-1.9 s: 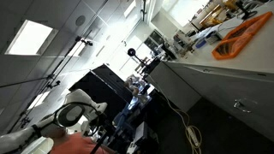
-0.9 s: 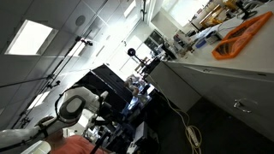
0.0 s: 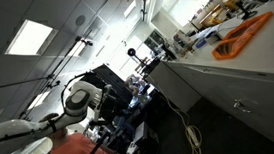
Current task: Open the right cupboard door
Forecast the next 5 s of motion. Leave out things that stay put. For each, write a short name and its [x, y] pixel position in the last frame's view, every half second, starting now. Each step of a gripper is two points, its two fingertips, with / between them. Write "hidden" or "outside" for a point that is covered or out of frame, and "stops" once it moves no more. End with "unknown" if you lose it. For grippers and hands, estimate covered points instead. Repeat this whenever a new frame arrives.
gripper: [134, 110]/[130, 117] [145, 100]/[141, 110] [158, 93]/[153, 105] [168, 96]/[162, 107] [169, 96]/[163, 107] [185, 92]/[180, 104] [198, 92]/[193, 104] [202, 95]/[196, 107] [205, 94]/[199, 107] [217, 97]/[212, 110] [225, 101]/[220, 113]

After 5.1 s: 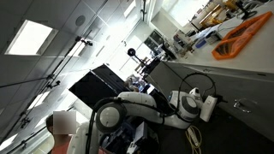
gripper: [226, 102]/[221, 114] [226, 105]/[221, 117] [228, 106]/[222, 118] [234, 104]/[229, 116] [241, 105]/[235, 117] [243, 105]/[237, 117] [243, 105]/[238, 117] [243, 105]/[238, 116] [245, 107]/[239, 119] [247, 108]/[241, 119] [248, 107]/[241, 119]

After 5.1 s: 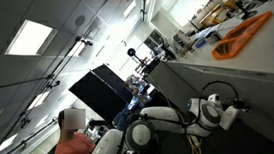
grey cupboard door with metal handle: [250, 99] [250, 99] [250, 100] [250, 101] [250, 101] [250, 104] [250, 107] [249, 110] [248, 113] [246, 117] [245, 119]
gripper: [248, 107]/[241, 119] [246, 108]/[240, 119] [247, 109]/[242, 117] [247, 111]/[246, 113] [247, 112]/[247, 114] [247, 115]/[246, 116] [246, 119]/[245, 120] [247, 122]/[246, 123] [244, 127]/[244, 129] [242, 134]/[242, 136] [244, 137]/[243, 140]

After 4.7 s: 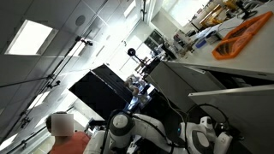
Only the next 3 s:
grey cupboard door with metal handle: [246, 118] [245, 120] [243, 122] [242, 124] [241, 126] [240, 127] [240, 129]
gripper: [242, 136]/[242, 137] [243, 136]/[241, 142] [238, 135]/[233, 147] [224, 141]/[219, 152] [206, 143]/outside [189, 140]/[183, 152] [183, 134]/[178, 146]

